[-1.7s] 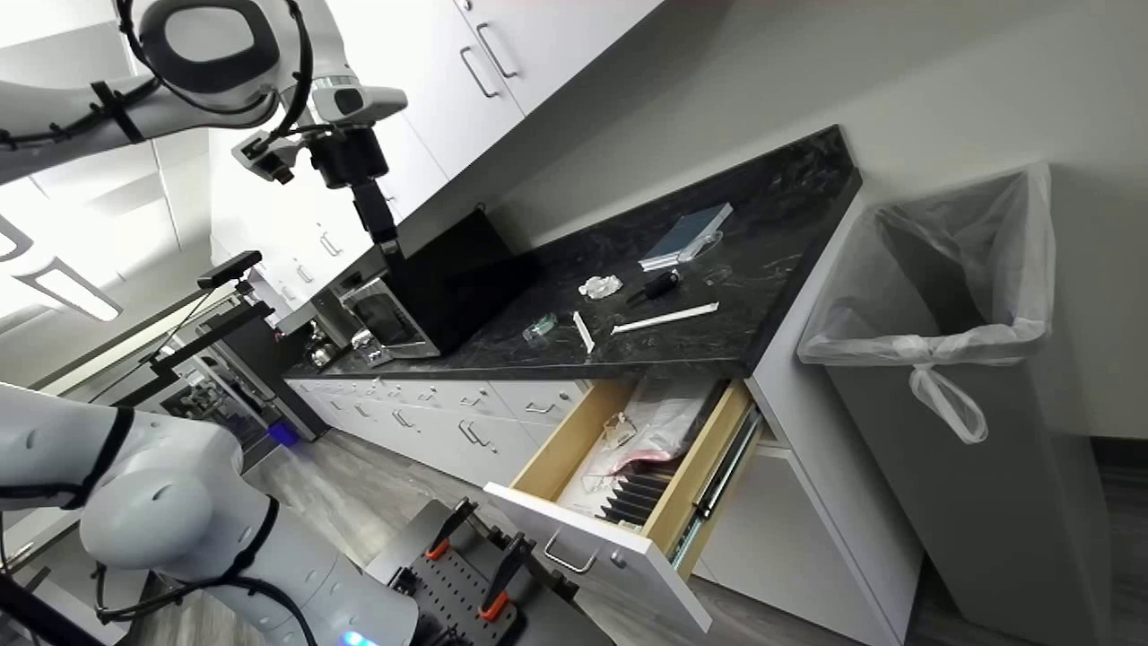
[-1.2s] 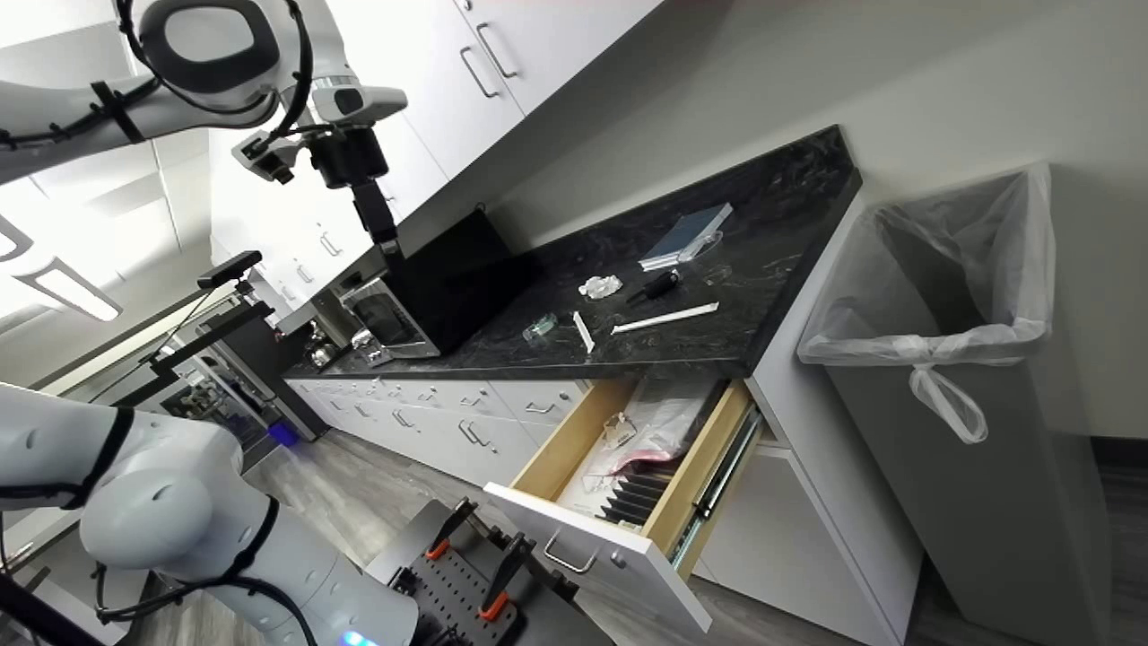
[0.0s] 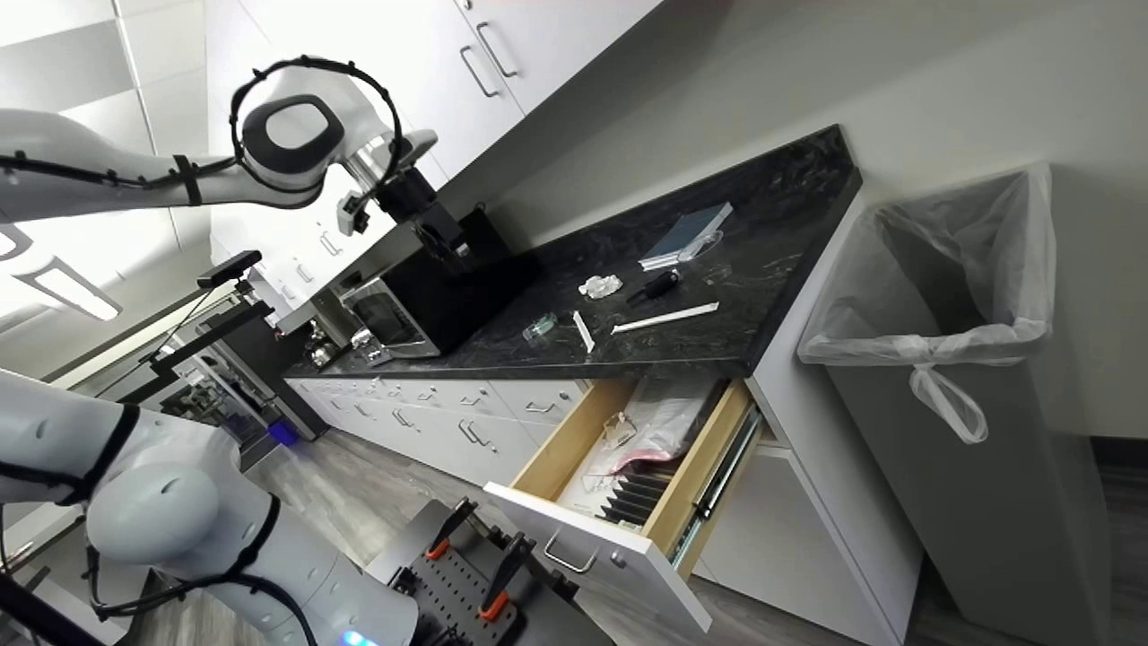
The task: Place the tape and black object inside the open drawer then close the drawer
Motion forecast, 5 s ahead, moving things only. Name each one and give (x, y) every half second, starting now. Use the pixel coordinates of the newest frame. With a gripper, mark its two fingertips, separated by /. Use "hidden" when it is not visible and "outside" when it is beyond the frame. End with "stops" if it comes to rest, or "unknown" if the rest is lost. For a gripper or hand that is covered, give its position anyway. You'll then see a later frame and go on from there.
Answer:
gripper: (476, 266)/(462, 272) (483, 283)/(468, 290) (476, 293)/(464, 293) (483, 308)/(477, 304) (486, 312)/(481, 305) (493, 311)/(489, 299) (521, 314)/(518, 302) (524, 317)/(521, 305) (532, 320)/(529, 308) (543, 321)/(539, 308) (546, 325)/(544, 313)

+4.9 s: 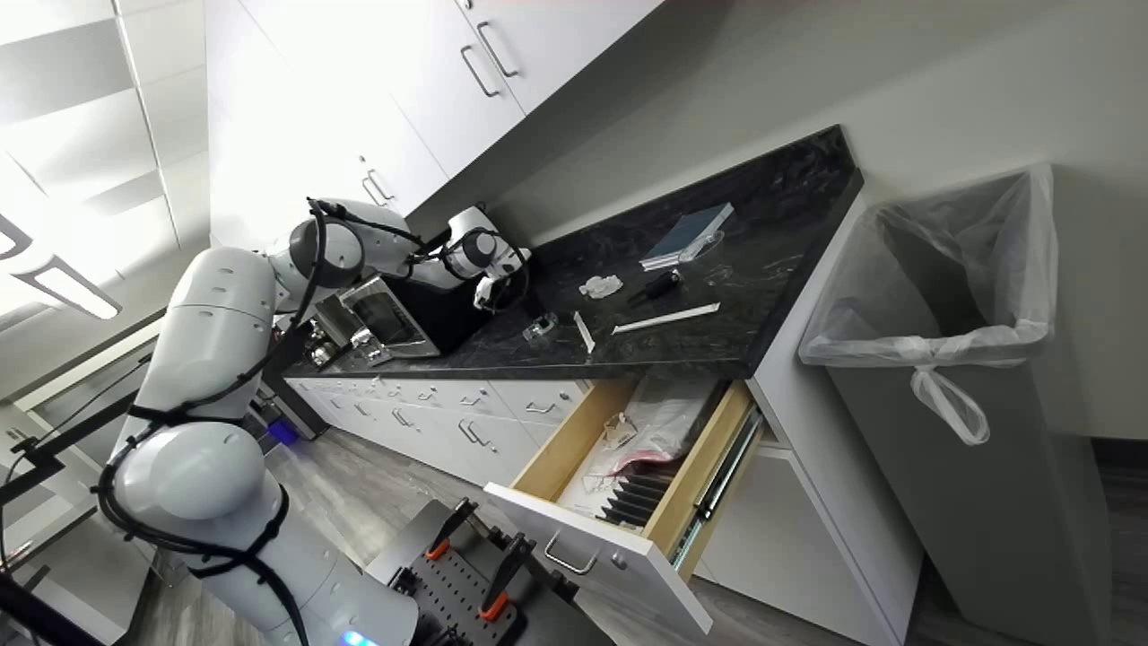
clear green tape dispenser: (540, 327) (540, 327) (540, 321) (545, 297) (554, 293) (549, 309) (544, 326) (540, 341) (544, 355) (569, 387) (597, 423)
gripper: (546, 324)/(543, 312) (547, 328)/(545, 317) (548, 324)/(546, 315) (553, 295)/(552, 285) (561, 296)/(563, 283) (558, 299)/(560, 286) (546, 316)/(553, 301) (542, 355)/(557, 332) (541, 364)/(557, 341) (566, 401)/(582, 375) (596, 442)/(608, 414)

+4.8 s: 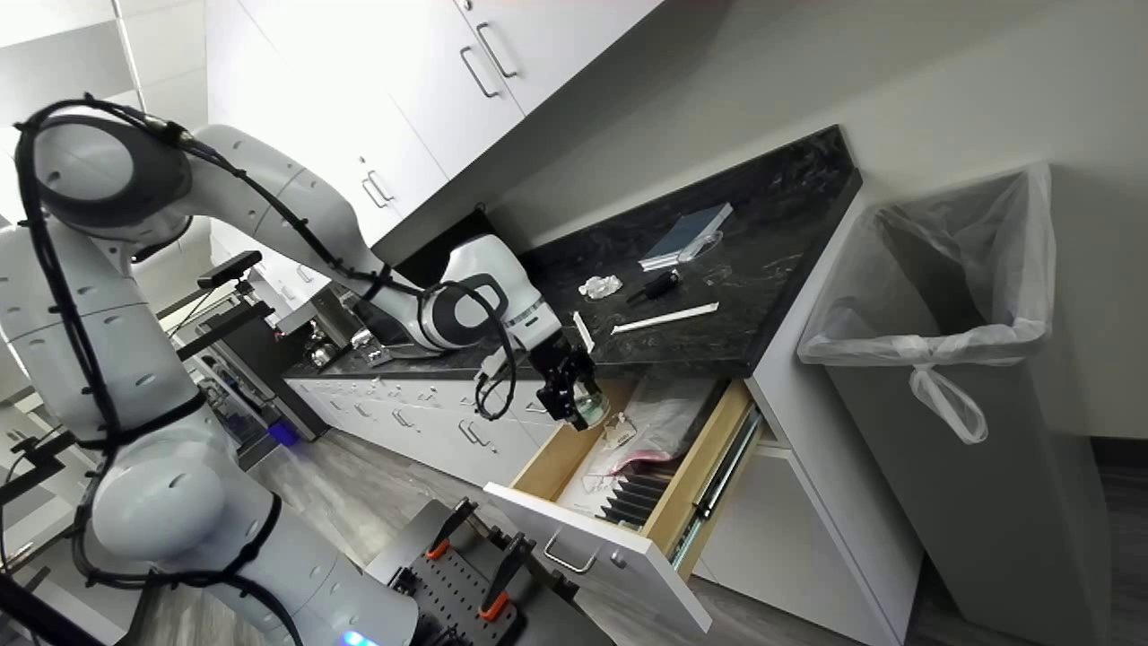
clear green tape dispenser: (590, 411) (601, 436) (608, 456) stops
gripper: (586, 426)/(599, 398) (597, 454)/(610, 423) (597, 427)/(609, 391) (579, 364)/(589, 331) (573, 352)/(582, 321) (585, 310)/(591, 281) (621, 273)/(622, 248) (646, 265)/(645, 243) (656, 273)/(654, 254) (664, 283)/(662, 264) (669, 286)/(667, 268)

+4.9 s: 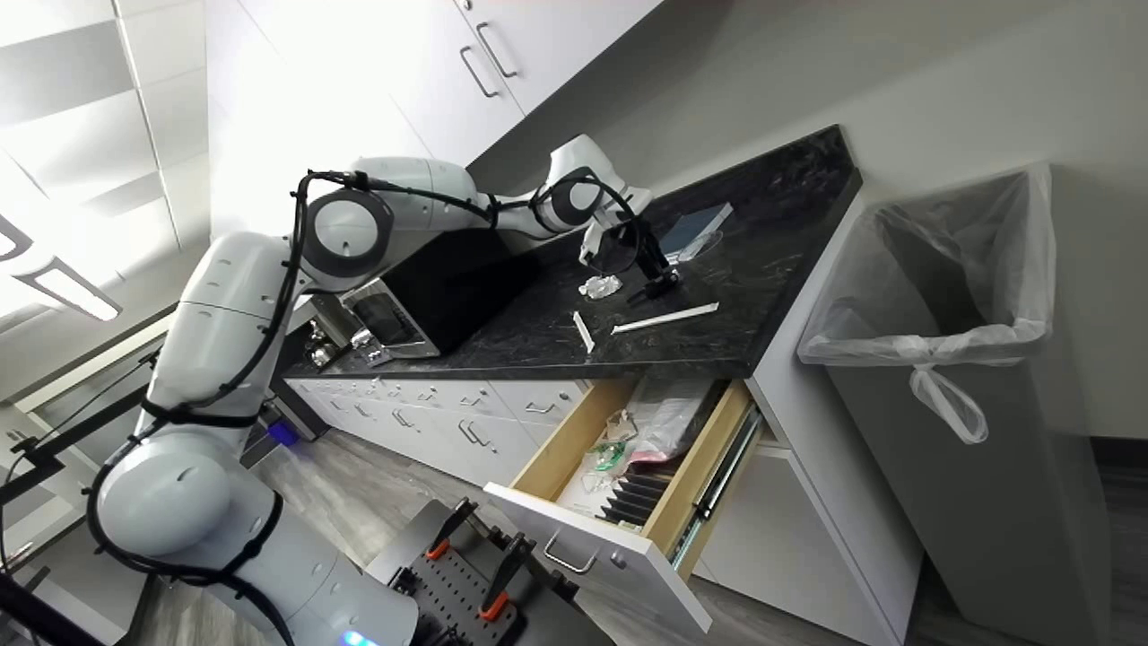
black object with cord: (658, 285) (658, 285) (658, 284) (642, 275) (627, 269) (621, 284) (601, 326) (561, 378) (551, 395) (566, 420) (577, 456)
gripper: (668, 285)/(665, 266) (673, 290)/(670, 275) (674, 282)/(673, 276) (666, 258)/(666, 252) (642, 268)/(642, 262) (639, 283)/(639, 277) (627, 322)/(627, 314) (580, 383)/(580, 374) (571, 397)/(571, 388) (586, 425)/(586, 415) (587, 433)/(584, 409)

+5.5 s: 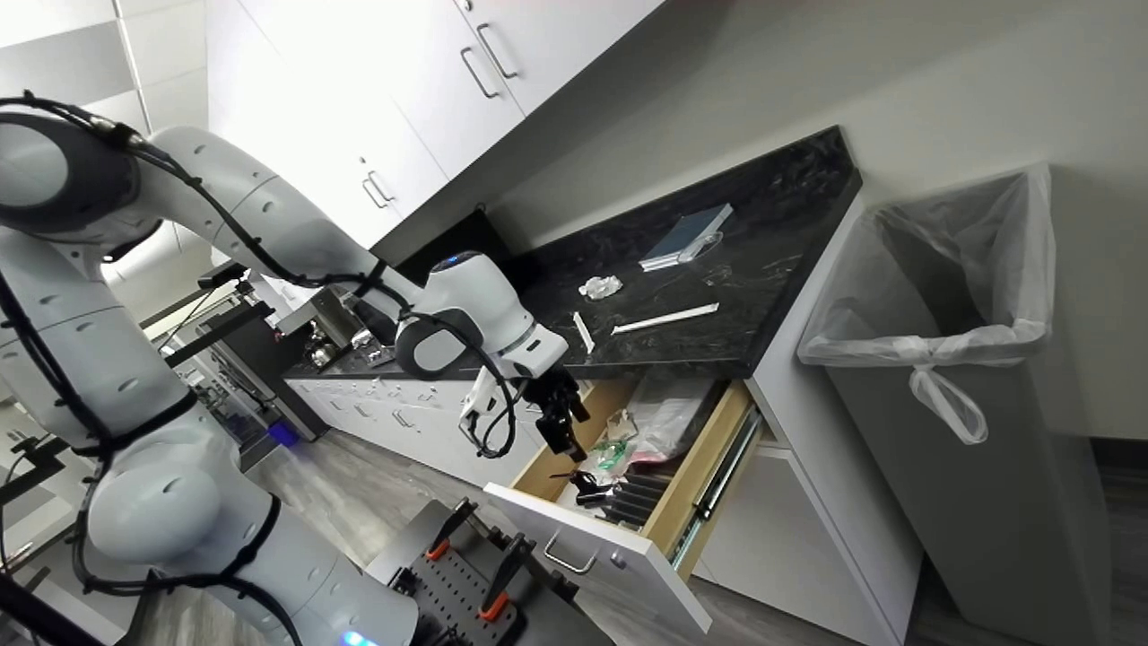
gripper: (583, 456)/(585, 420) (581, 465)/(595, 421) (583, 468)/(598, 423) (586, 485)/(612, 434) (584, 521)/(616, 467) (585, 534)/(616, 481) (598, 514)/(620, 462) (613, 522)/(621, 499) (605, 550)/(605, 549) (602, 560)/(602, 559) (594, 564)/(594, 564)

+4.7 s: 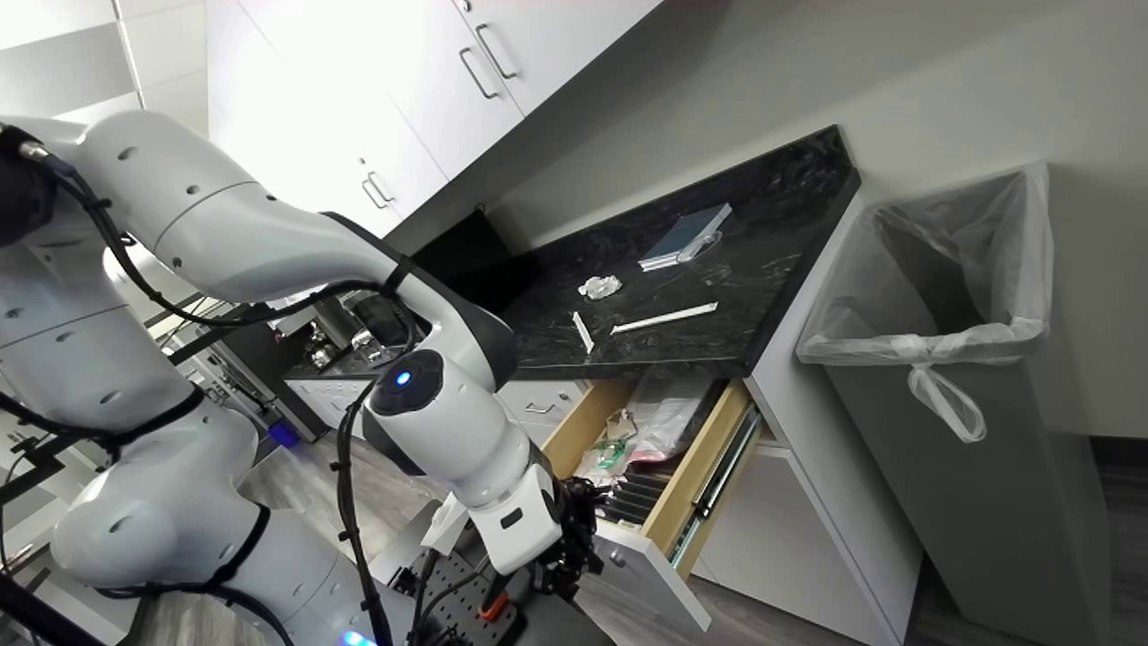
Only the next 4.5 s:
clear green tape dispenser: (608, 456) (609, 455) (616, 447) (624, 436) (630, 429) (640, 416) (651, 402) hidden hidden hidden
black object with cord: (587, 492) (587, 491) (592, 484) (601, 471) (606, 462) (617, 444) (631, 422) hidden hidden hidden
wooden drawer with white front: (628, 479) (628, 478) (634, 469) (644, 455) (649, 449) (660, 433) (675, 408) (689, 389) stops
gripper: (596, 571)/(596, 570) (592, 553)/(593, 552) (598, 543)/(598, 543) (612, 528)/(611, 528) (615, 523)/(614, 522) (625, 501)/(625, 501) (645, 450)/(645, 449) (657, 419)/(657, 419) (648, 437)/(647, 436) (615, 470)/(615, 469)

